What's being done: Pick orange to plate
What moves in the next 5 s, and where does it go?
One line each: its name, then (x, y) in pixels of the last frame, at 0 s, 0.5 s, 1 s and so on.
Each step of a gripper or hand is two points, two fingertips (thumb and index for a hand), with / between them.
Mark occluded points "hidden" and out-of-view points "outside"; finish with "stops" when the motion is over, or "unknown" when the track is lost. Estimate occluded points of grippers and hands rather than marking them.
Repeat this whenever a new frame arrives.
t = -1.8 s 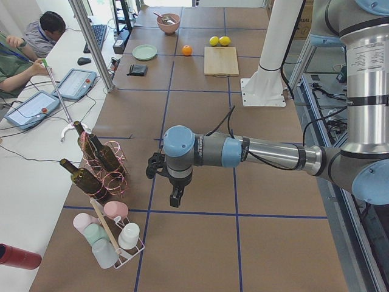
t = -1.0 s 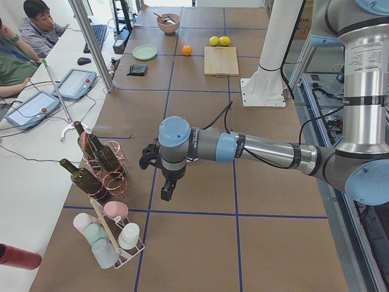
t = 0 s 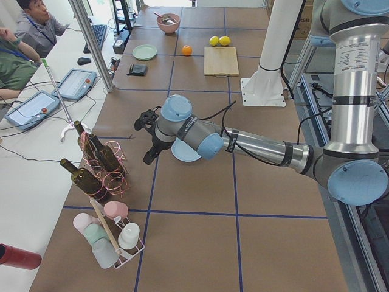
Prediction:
light blue plate: (187, 149) (187, 149) (187, 149) (186, 148) (186, 147) (185, 143) (182, 125) (182, 97) (185, 88) (190, 89) (190, 89)
black computer mouse: (84, 61) (84, 61) (83, 60) (81, 58) (78, 56) stops
left gripper: (146, 164)/(150, 160) (166, 166)/(169, 163) (182, 168)/(183, 164) (185, 167)/(186, 163) (188, 166)/(189, 162) (189, 161)/(190, 156) (184, 141)/(184, 137) (183, 111)/(183, 107) (185, 100)/(186, 97) (190, 100)/(190, 96) (182, 102)/(184, 98)
person's hand with grey sleeve: outside outside (46, 29)/(49, 33) (56, 37)/(61, 41) (66, 45)/(72, 48) (74, 51)/(81, 54) stops

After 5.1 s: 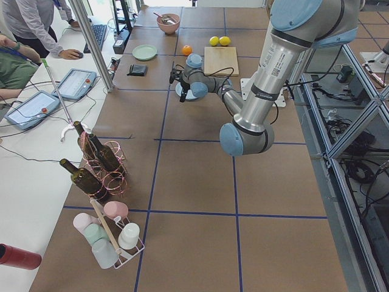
orange: (187, 50) (187, 50) (187, 50) (187, 50) (187, 50) (187, 50) (187, 50) (186, 53) (186, 63) (187, 73) (191, 83)
left gripper: (182, 102)/(183, 99) (164, 126)/(166, 122) (159, 156)/(162, 152) (163, 190)/(165, 185) (165, 212)/(168, 206) (164, 212)/(167, 206) (164, 211)/(167, 206) stops
right gripper: outside (191, 11)/(191, 9) (190, 19)/(190, 16) (190, 32)/(190, 28) (189, 42)/(189, 38) (189, 48)/(189, 44) (188, 53)/(188, 49) (188, 56)/(188, 52) (187, 66)/(187, 62) (188, 76)/(188, 71) (191, 87)/(192, 81)

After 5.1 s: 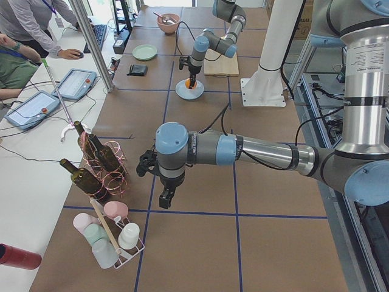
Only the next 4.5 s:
left gripper: (163, 208)/(167, 203) (164, 208)/(167, 203) (164, 209)/(167, 204) (165, 210)/(168, 205) (169, 212)/(172, 207) (173, 214)/(175, 209) (174, 213)/(176, 208) (174, 211)/(176, 206) (175, 210)/(177, 204) (179, 212)/(181, 207)
right gripper: (191, 88)/(192, 82) (191, 90)/(192, 84) (187, 87)/(188, 82) (182, 79)/(183, 75) (177, 49)/(178, 45) (172, 19)/(173, 16) outside outside outside outside
person's hand with grey sleeve: (75, 51)/(82, 54) (75, 51)/(82, 54) (75, 51)/(82, 54) (75, 49)/(82, 52) (78, 41)/(84, 44) (81, 32)/(86, 35) (81, 31)/(87, 34) (80, 34)/(86, 37) (80, 36)/(86, 39) (79, 40)/(85, 42)

